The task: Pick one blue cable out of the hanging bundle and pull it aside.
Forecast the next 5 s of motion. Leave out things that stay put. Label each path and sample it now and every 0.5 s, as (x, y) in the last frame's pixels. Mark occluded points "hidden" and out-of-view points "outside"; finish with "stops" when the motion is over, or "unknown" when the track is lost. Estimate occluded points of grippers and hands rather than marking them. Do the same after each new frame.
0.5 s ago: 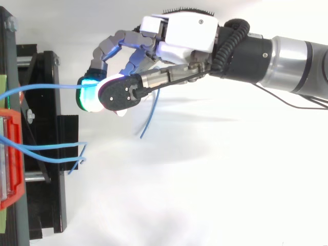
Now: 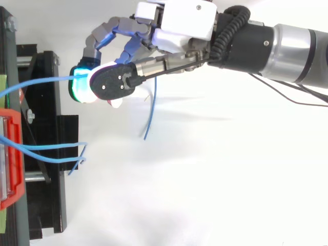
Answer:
blue cable: (89, 77) (89, 74) (88, 71) (89, 77) (89, 88) (90, 88) (93, 91) (93, 92) (94, 93) (97, 85) (101, 72)
robot's hand: (122, 94) (130, 84) (131, 74) (129, 76) (127, 98) (124, 91) (133, 96) (146, 99) (148, 102) (157, 96) (158, 86)

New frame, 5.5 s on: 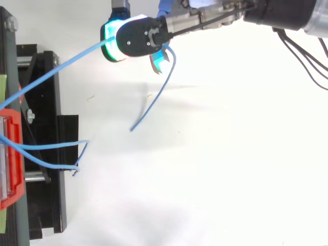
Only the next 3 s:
blue cable: (104, 43) (116, 47) (132, 80) (134, 89) (130, 88) stops
robot's hand: (164, 55) (177, 55) (196, 82) (204, 94) (201, 87) stops

